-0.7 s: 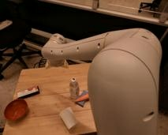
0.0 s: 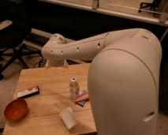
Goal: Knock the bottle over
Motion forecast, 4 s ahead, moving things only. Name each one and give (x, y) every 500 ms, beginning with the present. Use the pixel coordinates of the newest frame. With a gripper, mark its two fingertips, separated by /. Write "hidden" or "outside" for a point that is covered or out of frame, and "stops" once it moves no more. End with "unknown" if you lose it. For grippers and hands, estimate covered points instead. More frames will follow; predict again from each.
clear plastic bottle: (74, 89) (74, 89) (74, 89) (74, 89) (74, 89) (74, 89) (74, 90) (72, 92) (71, 95)
robot's right gripper: (64, 67)/(45, 69) (64, 67)/(45, 69) (64, 67)/(45, 69) (63, 69)/(43, 71) (57, 83)/(40, 84) (65, 95)/(62, 95) (72, 91)/(71, 91) (77, 81)/(76, 82) (76, 74)/(74, 75)

